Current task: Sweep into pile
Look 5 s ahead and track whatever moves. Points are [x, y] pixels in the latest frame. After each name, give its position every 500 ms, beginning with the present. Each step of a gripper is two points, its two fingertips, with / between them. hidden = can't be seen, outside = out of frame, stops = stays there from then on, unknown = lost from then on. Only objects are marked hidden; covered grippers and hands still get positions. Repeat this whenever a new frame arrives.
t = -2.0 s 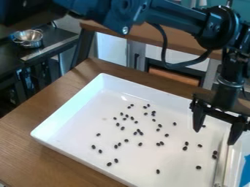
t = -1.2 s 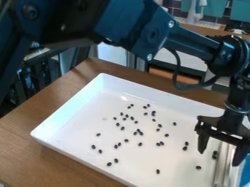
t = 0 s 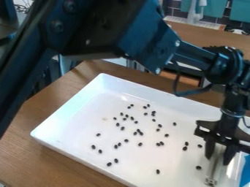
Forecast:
silver metal bar: [216, 161] [207, 153] [186, 142] [150, 131] [115, 121] [89, 116] [95, 121] [137, 128] [198, 150] [185, 168] [163, 160]
black beans: [145, 133] [144, 132] [140, 132] [127, 129] [109, 126] [93, 123] [89, 124] stops
black robot gripper: [208, 159]/[225, 165] [198, 151]/[216, 156] [178, 141]/[194, 145] [143, 130]/[158, 133] [110, 118]/[124, 122] [84, 113]/[98, 117] [90, 116]/[104, 120] [131, 121]/[146, 125] [188, 148]/[207, 153] [176, 165]/[193, 171] [155, 156]/[171, 163]

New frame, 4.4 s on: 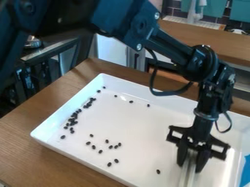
silver metal bar: [189, 169] [167, 162] [145, 155] [120, 146] [86, 133] [73, 128] [119, 130] [177, 132] [213, 137] [207, 145] [189, 137]
black beans: [90, 124] [90, 124] [89, 124] [88, 123] [80, 120] [77, 119] stops
black robot gripper: [180, 166]/[197, 173] [159, 158]/[176, 164] [139, 149]/[154, 156] [116, 140]/[130, 146] [83, 126]/[97, 133] [70, 121]/[83, 128] [114, 125]/[129, 131] [170, 129]/[186, 134] [205, 134]/[222, 138] [199, 143]/[215, 147] [182, 135]/[197, 139]

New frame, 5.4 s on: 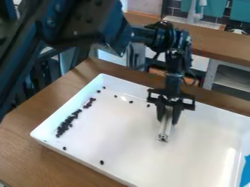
silver metal bar: [167, 123] [148, 115] [136, 111] [109, 104] [104, 99] [113, 115] [126, 143] [123, 149] [97, 138] [87, 131] [92, 133]
black robot gripper: [160, 121]/[174, 125] [142, 114]/[155, 116] [130, 109]/[143, 112] [103, 102]/[116, 105] [97, 97]/[111, 100] [107, 111]/[121, 115] [121, 138]/[135, 145] [118, 143]/[132, 151] [94, 131]/[107, 139] [85, 124]/[97, 133] [90, 127]/[103, 135]

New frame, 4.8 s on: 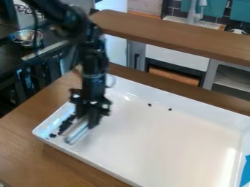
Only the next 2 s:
silver metal bar: [80, 127] [110, 143] [122, 151] [103, 146] [69, 134]
black beans: [74, 117] [74, 117] [74, 117] [73, 118] [69, 119]
black robot gripper: [79, 120]/[91, 128] [106, 137]/[120, 145] [117, 145]/[131, 153] [99, 138]/[112, 146] [67, 128]/[80, 135]

